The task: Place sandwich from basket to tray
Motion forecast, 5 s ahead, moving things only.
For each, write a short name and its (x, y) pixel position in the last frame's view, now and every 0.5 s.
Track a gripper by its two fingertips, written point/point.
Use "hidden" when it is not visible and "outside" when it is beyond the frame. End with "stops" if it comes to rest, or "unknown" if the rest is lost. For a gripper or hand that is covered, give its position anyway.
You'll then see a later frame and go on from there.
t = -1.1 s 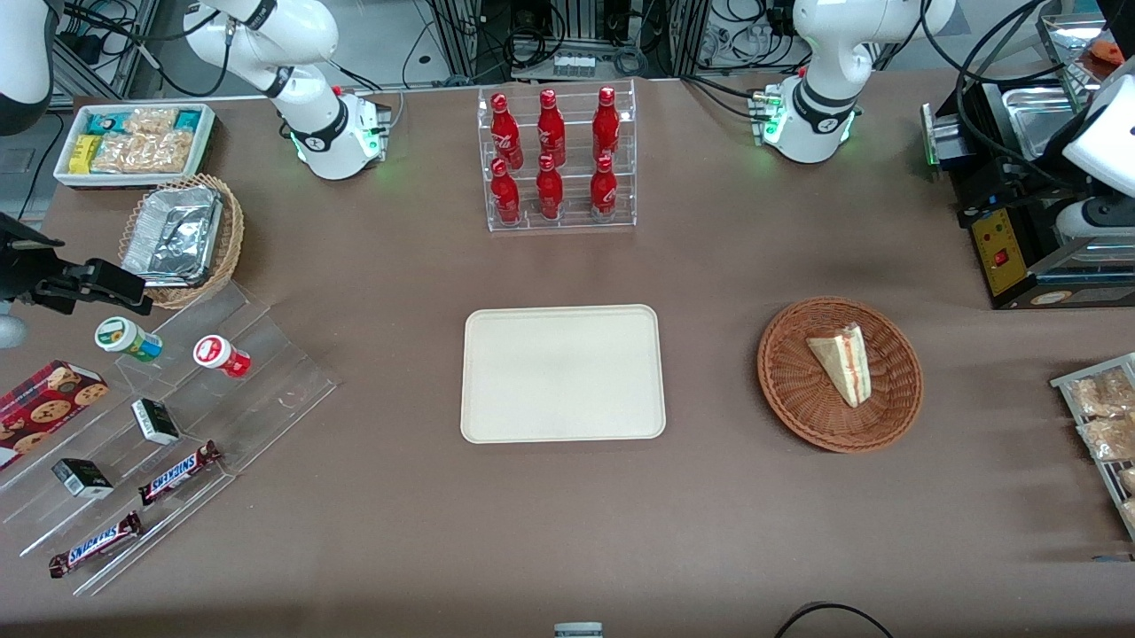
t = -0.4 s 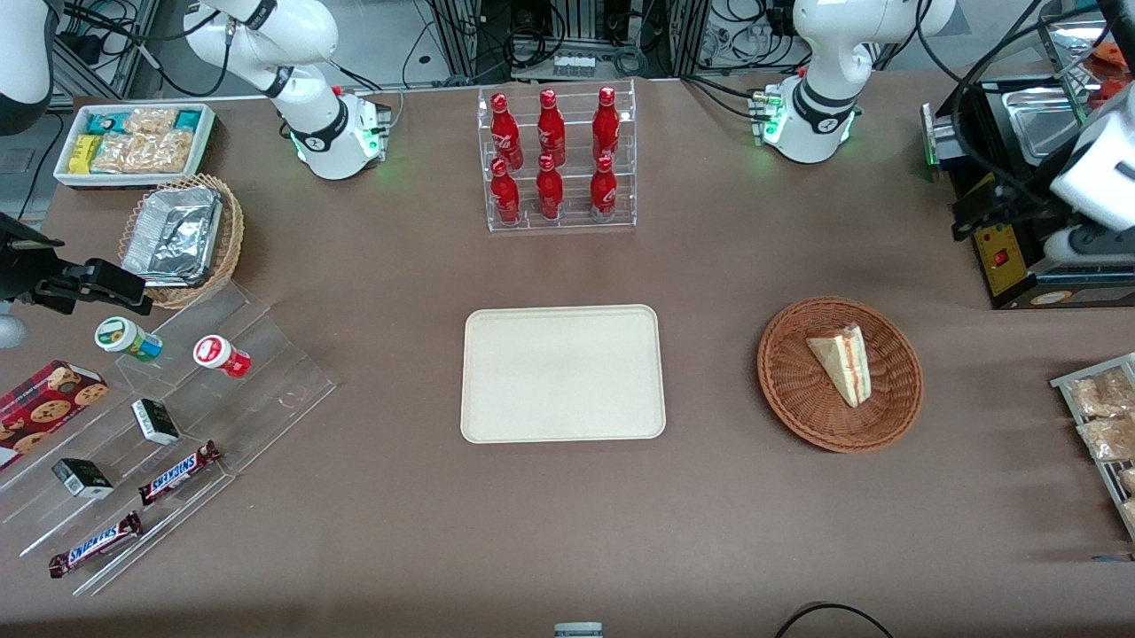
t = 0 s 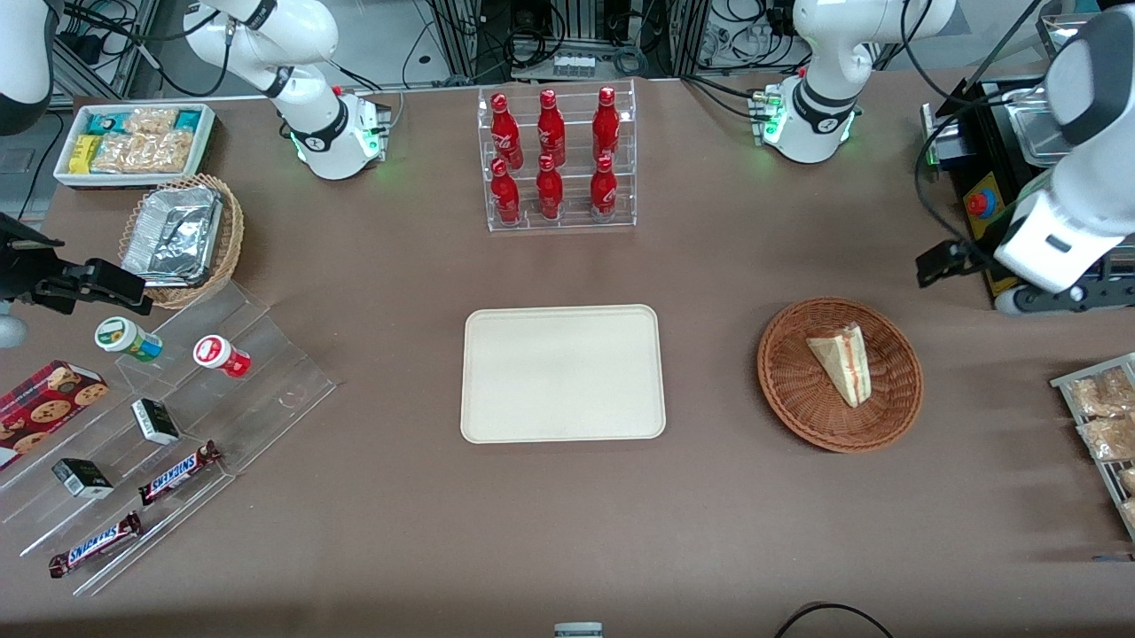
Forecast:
wedge sandwich: (844, 363) (844, 363) (844, 363) (844, 363) (844, 363) (849, 367) (856, 372) (856, 378) (787, 377) (691, 371) (644, 375)
gripper: (924, 281)/(991, 274) (875, 324)/(929, 307) (860, 345)/(910, 323) (844, 359)/(889, 338) (833, 357)/(877, 337) (826, 356)/(867, 338) (836, 355)/(852, 346) (862, 358)/(872, 353) (779, 350)/(789, 348) (670, 335)/(680, 335) (614, 346)/(623, 346)

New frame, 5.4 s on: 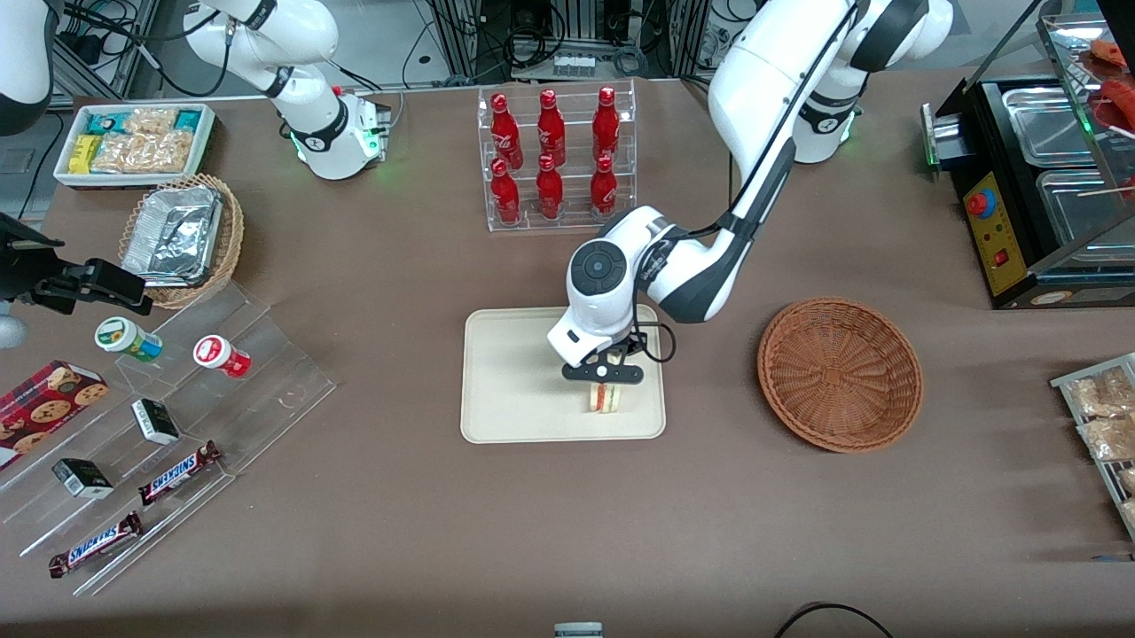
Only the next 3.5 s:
gripper: (605, 357)/(614, 357) (604, 361)/(613, 361) (601, 364)/(617, 364) (586, 375)/(634, 376) (603, 389)/(657, 388) (683, 396)/(744, 393) (750, 382)/(816, 379) (763, 369)/(831, 365)

